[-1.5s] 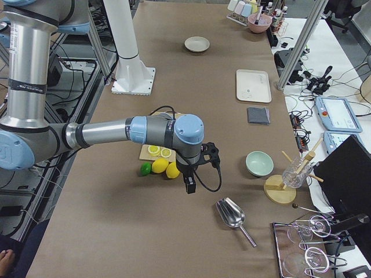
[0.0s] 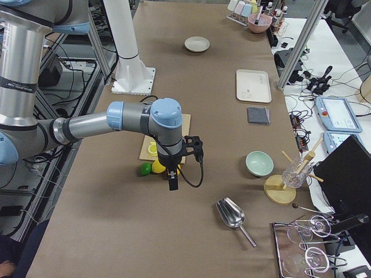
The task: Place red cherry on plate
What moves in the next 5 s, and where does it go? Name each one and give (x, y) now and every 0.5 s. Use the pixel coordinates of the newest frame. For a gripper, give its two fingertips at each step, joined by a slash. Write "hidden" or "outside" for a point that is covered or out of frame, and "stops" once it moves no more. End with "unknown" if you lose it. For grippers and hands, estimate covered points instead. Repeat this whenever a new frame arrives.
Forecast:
robot's left gripper: outside outside (209, 1)/(206, 5) (206, 11)/(203, 14) (203, 14)/(201, 15) (204, 21)/(202, 23) (202, 29)/(200, 31) (201, 32)/(199, 34) (198, 38)/(197, 40) (196, 41)/(195, 42) (193, 41)/(193, 41)
robot's right gripper: (171, 168)/(174, 189) (174, 164)/(176, 184) (181, 165)/(184, 186) (183, 164)/(186, 184) stops

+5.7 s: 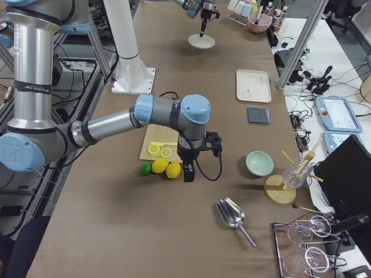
round cream plate: (202, 41) (206, 47) (205, 56) (197, 71) (194, 76) (192, 79) stops
robot's left gripper: (200, 38)/(200, 38) (207, 37)/(207, 37) (202, 51)/(202, 51) (194, 65)/(194, 65) (191, 72)/(191, 72) (192, 71)/(192, 73) (199, 55)/(199, 59) (204, 21)/(203, 22) (199, 8)/(198, 10) stops
robot's right gripper: (183, 161)/(187, 181) (187, 160)/(191, 180) (190, 159)/(194, 179) (191, 158)/(195, 178) (191, 157)/(195, 177) (191, 157)/(195, 177) (192, 156)/(197, 176) (194, 151)/(198, 171) (196, 150)/(198, 170) (200, 145)/(203, 164) (198, 125)/(202, 142)

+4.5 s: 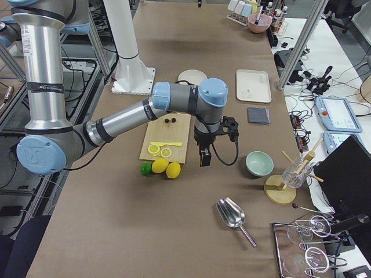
pair of dark red cherries: (170, 120) (170, 120) (170, 120) (170, 120) (170, 120) (170, 120) (170, 120) (170, 120) (170, 120) (170, 120) (176, 107)
robot's left gripper: (199, 7)/(198, 9) (200, 7)/(199, 8) (201, 6)/(200, 7) (202, 5)/(202, 6) (202, 3)/(203, 5) (204, 2)/(205, 4) (205, 2)/(205, 5) (205, 1)/(205, 4) (207, 1)/(207, 4) (209, 2)/(209, 5) (210, 1)/(210, 4)
robot's right gripper: (199, 146)/(203, 165) (199, 127)/(203, 144) (195, 102)/(200, 117) (193, 86)/(199, 99) (185, 78)/(189, 91) (178, 85)/(180, 96) (171, 96)/(173, 107) (170, 110)/(173, 121) (169, 116)/(172, 125) (170, 119)/(171, 123) (170, 117)/(171, 119)

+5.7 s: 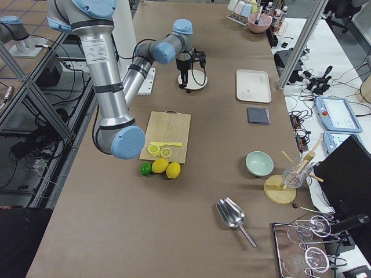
pair of dark red cherries: (185, 89) (197, 74) (199, 68) (194, 70) (190, 71) (191, 74) (190, 76) (188, 78) stops
robot's left gripper: (211, 0)/(211, 3) outside/(213, 3) outside/(215, 2) outside/(218, 2) outside/(218, 3) outside/(218, 3) outside/(219, 3) outside/(221, 3) (222, 0)/(222, 3) outside/(221, 3) (218, 0)/(217, 4)
robot's right gripper: (185, 85)/(185, 87) (197, 67)/(197, 68) (200, 63)/(200, 64) (189, 67)/(189, 67) (190, 69)/(190, 69) (192, 72)/(192, 73) (191, 74)/(191, 76) (192, 63)/(191, 71) (199, 64)/(199, 72) (213, 88)/(215, 98) (220, 117)/(224, 130)

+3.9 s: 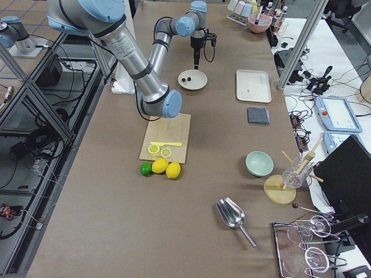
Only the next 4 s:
robot's left gripper: (222, 0)/(222, 3) outside/(221, 3) outside/(218, 3) (212, 2)/(211, 6) (207, 1)/(206, 5) (206, 0)/(204, 4) outside/(203, 2) outside outside
robot's right gripper: (196, 61)/(196, 70) (212, 84)/(213, 94) (220, 111)/(223, 124) (214, 140)/(218, 157) (196, 171)/(199, 192) (191, 190)/(195, 213) (198, 183)/(201, 205) stops

